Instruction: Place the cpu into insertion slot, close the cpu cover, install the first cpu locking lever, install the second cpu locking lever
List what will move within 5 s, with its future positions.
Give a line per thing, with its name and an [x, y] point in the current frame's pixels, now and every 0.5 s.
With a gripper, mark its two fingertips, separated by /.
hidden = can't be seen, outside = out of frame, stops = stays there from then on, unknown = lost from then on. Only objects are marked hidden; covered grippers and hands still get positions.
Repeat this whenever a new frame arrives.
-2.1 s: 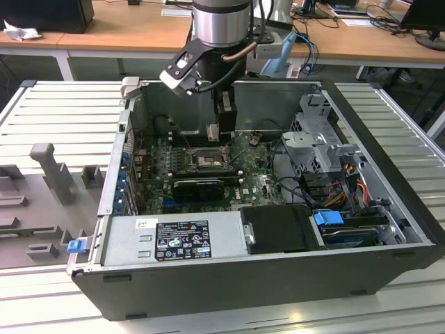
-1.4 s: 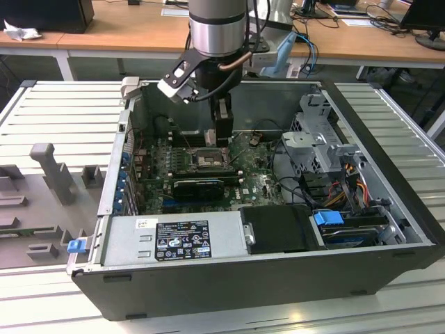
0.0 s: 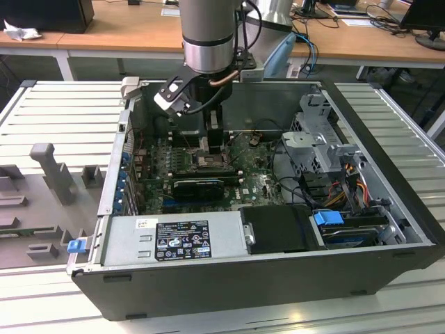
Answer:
silver CPU chip: [211, 144] [210, 148] [209, 152] [209, 156] stops
gripper: [214, 154]/[213, 139] [213, 157]/[212, 142] [212, 160]/[210, 146] [211, 164]/[209, 150] [211, 166]/[210, 152] [211, 167]/[210, 153] [211, 167]/[210, 153] [211, 168]/[210, 151] [211, 165]/[210, 149] [211, 161]/[210, 149] [211, 156]/[211, 152]

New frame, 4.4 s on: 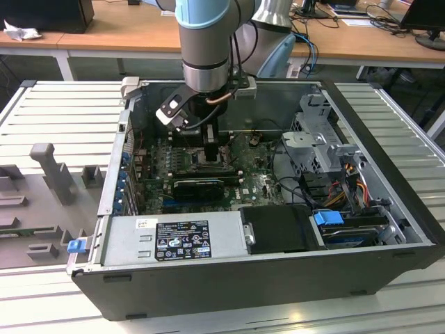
gripper: [211, 162]/[210, 148] [211, 156]/[211, 152] [211, 153]/[211, 153] [211, 151]/[211, 151] [213, 149]/[212, 149] [214, 149]/[214, 149] [214, 149]/[214, 149] [214, 147]/[214, 147] [214, 146]/[214, 146] stops

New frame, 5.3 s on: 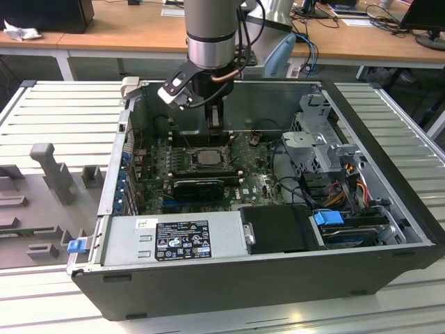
gripper: [215, 142]/[215, 142] [215, 140]/[215, 140] [215, 139]/[215, 139] [219, 139]/[219, 139] [219, 135]/[219, 135] [220, 136]/[220, 135] [225, 136]/[225, 135] [232, 138]/[232, 137] [243, 138]/[243, 138] [245, 138]/[245, 138] [248, 138]/[248, 138]

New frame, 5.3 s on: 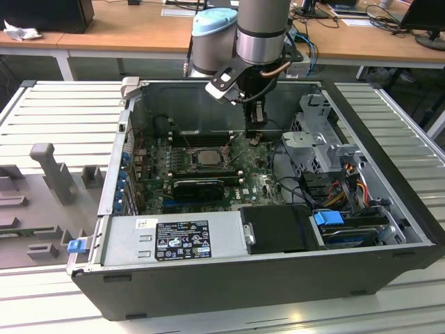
gripper: [250, 138]/[250, 138] [256, 138]/[256, 138] [253, 142]/[253, 141] [248, 142]/[248, 142] [246, 142]/[246, 142] [244, 142]/[244, 142] [243, 142]/[243, 142] [241, 142]/[241, 142] stops

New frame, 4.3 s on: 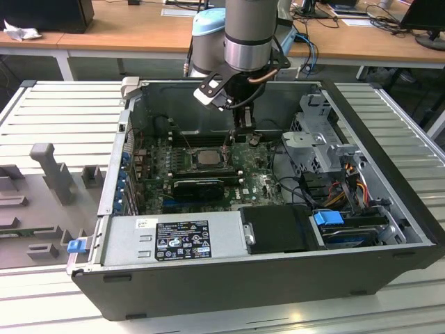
metal CPU socket cover: [227, 145] [226, 145] [226, 145] [226, 145] [225, 145] [225, 145] [224, 146] [219, 150] [214, 153] [209, 157] [209, 157]

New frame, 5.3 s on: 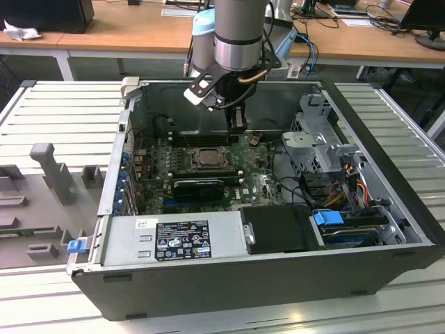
metal CPU locking lever: [226, 151] [225, 151] [225, 151] [225, 151] [224, 151] [223, 151] [222, 151] [219, 151] [215, 152] stops
gripper: [232, 142]/[232, 142] [232, 142]/[232, 142] [231, 142]/[231, 142] [231, 142]/[231, 142] [230, 142]/[230, 142] [229, 143]/[229, 142] [227, 143]/[227, 143] [221, 144]/[221, 144] [215, 145]/[215, 145] [210, 146]/[210, 145] [208, 146]/[208, 145]

